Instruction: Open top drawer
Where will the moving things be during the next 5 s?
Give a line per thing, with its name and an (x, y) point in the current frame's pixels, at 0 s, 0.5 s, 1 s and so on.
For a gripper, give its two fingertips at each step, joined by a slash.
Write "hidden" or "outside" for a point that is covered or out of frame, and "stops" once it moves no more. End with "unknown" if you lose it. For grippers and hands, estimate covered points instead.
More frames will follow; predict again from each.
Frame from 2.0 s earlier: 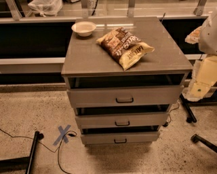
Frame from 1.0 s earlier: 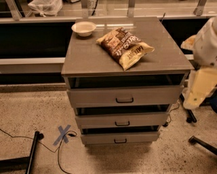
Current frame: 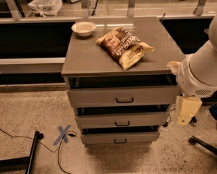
robot gripper with yellow fingers: (168, 65)/(181, 123) (165, 75)/(178, 128) (163, 91)/(178, 141) (162, 88)/(174, 138) (157, 92)/(170, 140) (150, 94)/(164, 140) (148, 92)/(160, 136) (148, 90)/(158, 130) (150, 86)/(157, 124) (151, 83)/(156, 116) (150, 84)/(151, 105)

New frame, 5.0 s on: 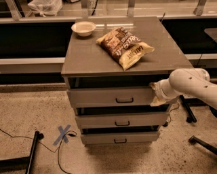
robot gripper with yellow fingers: (150, 84)/(151, 105) (150, 87)/(151, 102) (150, 89)/(151, 100) (149, 88)/(154, 107) (147, 85)/(158, 118) (149, 85)/(158, 115) (151, 89)/(156, 110) (151, 89)/(155, 108) (151, 89)/(157, 113) (151, 89)/(161, 119) (151, 88)/(165, 122)

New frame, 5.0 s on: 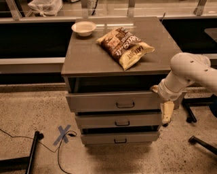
robot gripper with yellow fingers: (151, 88)/(165, 122) (151, 83)/(166, 119) (152, 84)/(164, 116) (152, 87)/(162, 113) (151, 89)/(160, 112) (154, 93)/(164, 114) (160, 103)/(169, 117) (164, 98)/(177, 119) (163, 84)/(183, 118) (160, 81)/(177, 112) (158, 87)/(171, 112)

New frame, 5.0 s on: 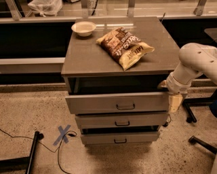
grey drawer with black handle: (126, 96) (126, 98) (127, 102) (127, 104) stops
robot gripper with yellow fingers: (158, 87)/(171, 112) (158, 93)/(165, 110) (160, 102)/(167, 114) (157, 96)/(174, 120) (155, 89)/(176, 122) (157, 88)/(174, 115) (160, 86)/(172, 108) (160, 91)/(168, 105) (160, 95)/(165, 102) (160, 99)/(161, 101) (155, 104)/(157, 106)

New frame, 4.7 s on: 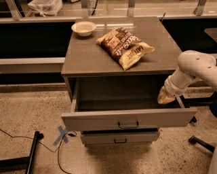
grey drawer with black handle: (127, 105) (127, 105) (128, 106) (128, 108) (129, 110) (129, 111) (129, 111) (129, 112) (130, 115) (130, 117) (131, 119)
robot gripper with yellow fingers: (158, 101)/(160, 103) (154, 105)/(156, 107) (153, 109)/(156, 111) (156, 112)/(158, 114) (156, 113)/(159, 116) (156, 113)/(158, 116) (149, 114)/(151, 117) (139, 116)/(141, 120) (134, 122)/(137, 126) (135, 127)/(138, 131) (140, 130)/(144, 135)

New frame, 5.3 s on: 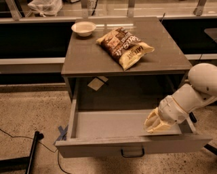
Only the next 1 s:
robot gripper with yellow fingers: (144, 127)/(149, 132) (149, 119)/(153, 124) (149, 113)/(152, 117)

